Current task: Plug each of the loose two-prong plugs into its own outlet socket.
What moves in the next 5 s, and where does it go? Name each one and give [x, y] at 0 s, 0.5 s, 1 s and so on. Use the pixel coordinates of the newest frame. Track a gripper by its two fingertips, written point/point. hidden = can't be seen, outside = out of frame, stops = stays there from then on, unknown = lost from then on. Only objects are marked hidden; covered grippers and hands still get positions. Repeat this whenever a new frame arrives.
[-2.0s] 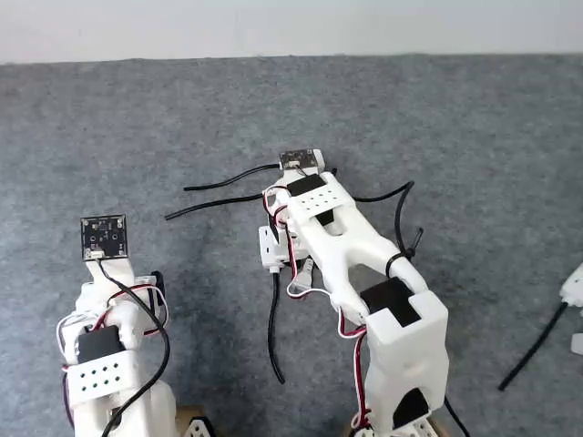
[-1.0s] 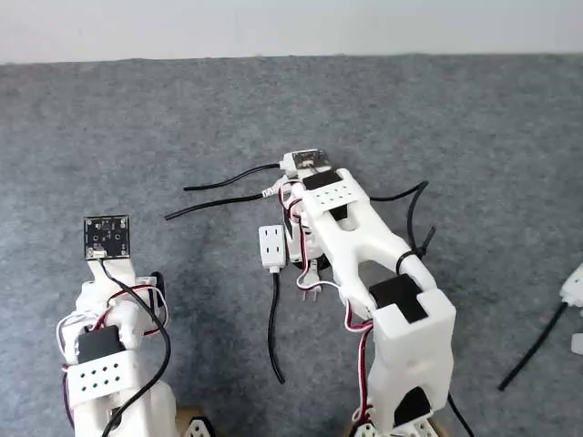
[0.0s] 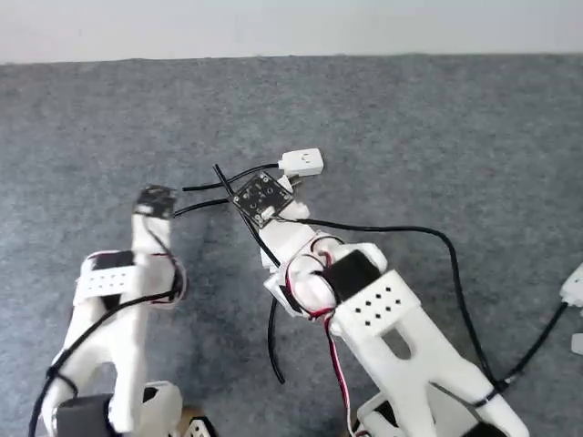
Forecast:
white two-prong plug: [290, 283] [291, 293] [296, 294] [314, 280] [311, 277] [308, 274] [303, 268] [286, 247] [277, 236] stops
left gripper: [159, 269]/[173, 270] [221, 290]/[231, 300] [226, 288]/[238, 297] [209, 256]/[223, 261] [185, 250]/[201, 253] [162, 244]/[178, 244] [136, 244]/[152, 241] [126, 241]/[140, 237] stops
right gripper: [273, 271]/[284, 263] [275, 281]/[286, 272] [279, 279]/[291, 271] [293, 266]/[307, 257] [291, 259]/[307, 251] [289, 252]/[307, 245] [287, 242]/[306, 236] [274, 226]/[292, 220] [266, 217]/[284, 211] [265, 216]/[283, 210] [267, 223]/[284, 215]

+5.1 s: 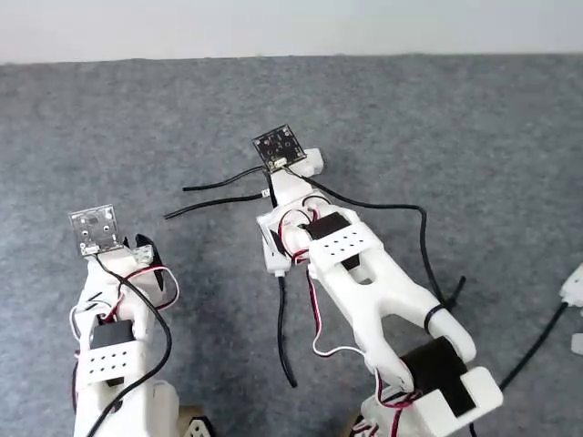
white two-prong plug: [277, 239] [277, 239] [276, 237] [251, 234] [240, 238] [295, 204] [463, 215] [511, 244] [521, 269] stops
white outlet socket: [276, 251] [276, 251] [277, 251] [272, 245] [267, 247] [321, 216] [490, 232] [534, 264] [539, 290] stops
left gripper: [125, 239]/[139, 235] [125, 239]/[139, 235] [125, 239]/[139, 235] [125, 239]/[139, 235] [125, 239]/[139, 235] [125, 239]/[139, 235] [126, 238]/[141, 234] [138, 247]/[166, 246] [151, 255]/[193, 257] [169, 239]/[210, 248] [206, 189]/[241, 207]
right gripper: [268, 224]/[284, 216] [267, 226]/[283, 218] [265, 233]/[283, 224] [258, 247]/[284, 237] [254, 252]/[280, 239] [309, 218]/[335, 210] [479, 226]/[503, 233] [522, 253]/[549, 266] [519, 270]/[549, 285] [480, 256]/[510, 267] [441, 291]/[472, 297]

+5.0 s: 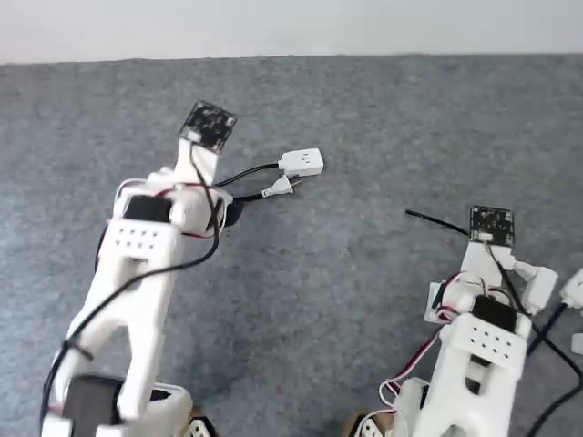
white outlet socket: [302, 163] [302, 163] [302, 163] [302, 163] [298, 161] [290, 154] [283, 148] [278, 145] stops
white two-prong plug: [281, 187] [281, 187] [281, 187] [281, 187] [281, 187] [281, 186] [281, 186] [281, 186] [280, 182] [275, 165] [275, 165]
left gripper: [206, 189]/[241, 207] [229, 187]/[257, 211] [219, 185]/[244, 205] [201, 178]/[219, 193] [211, 178]/[225, 191] [214, 174]/[226, 186] [217, 170]/[228, 181] [219, 170]/[231, 183] [229, 179]/[248, 196] [231, 165]/[246, 179] [218, 164]/[234, 176]
right gripper: [441, 291]/[472, 297] [437, 289]/[468, 292] [437, 289]/[468, 292] [434, 291]/[465, 293] [432, 291]/[462, 292] stops

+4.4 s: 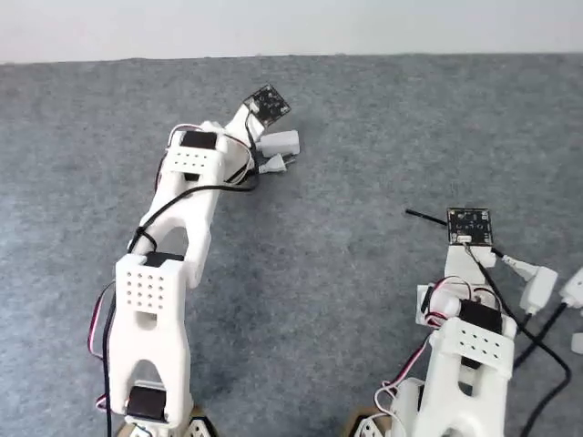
white outlet socket: [279, 144] [279, 144] [279, 144] [278, 145] [279, 153] [280, 165] [279, 168] [278, 172] [278, 172] [280, 171] [284, 170]
white two-prong plug: [275, 165] [275, 165] [275, 165] [275, 165] [275, 174] [277, 188] [281, 190] [286, 193] [286, 193] [288, 193] [291, 194]
left gripper: [233, 166]/[249, 179] [221, 164]/[236, 176] [208, 163]/[224, 173] [199, 164]/[214, 174] [194, 177]/[206, 189] [192, 197]/[203, 209] [205, 218]/[216, 230] [224, 240]/[237, 252] [223, 223]/[241, 236] [230, 212]/[250, 225] [242, 206]/[262, 217]

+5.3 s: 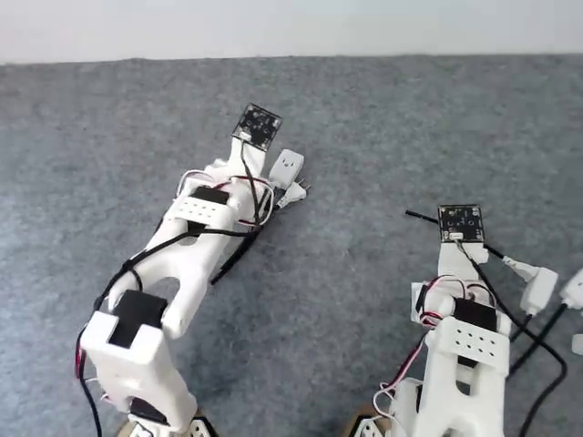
white outlet socket: [286, 169] [279, 167] [276, 171] [285, 199] [294, 227] [305, 251] [317, 272] [330, 292] [330, 292] [339, 300] [353, 311]
left gripper: [250, 202]/[270, 212] [252, 204]/[267, 212] [256, 210]/[267, 216] [265, 231]/[277, 237] [275, 252]/[287, 259] [284, 268]/[303, 275] [292, 274]/[329, 283] [301, 281]/[355, 292] [296, 274]/[312, 276] [308, 288]/[323, 291] [332, 317]/[347, 323]

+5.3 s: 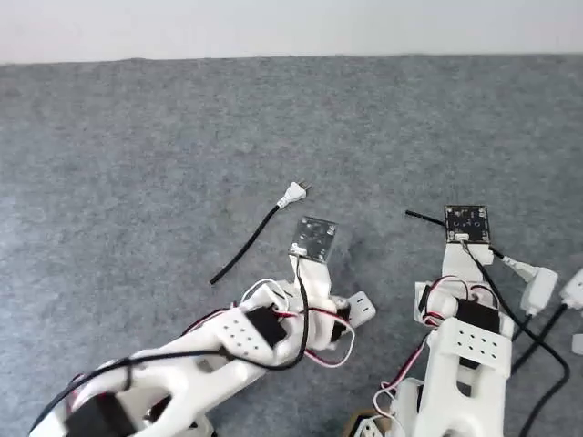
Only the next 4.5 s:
white outlet socket: [354, 312] [355, 313] [355, 313] [354, 313] [353, 310] [322, 270] [300, 254] [285, 252] [283, 256] [283, 259]
left gripper: [332, 317]/[347, 323] [334, 312]/[352, 324] [336, 306]/[357, 325] [342, 303]/[364, 326] [344, 299]/[366, 321] [310, 265]/[338, 275] [287, 252]/[316, 254] [271, 249]/[302, 247] [271, 249]/[302, 250] [271, 252]/[304, 254]

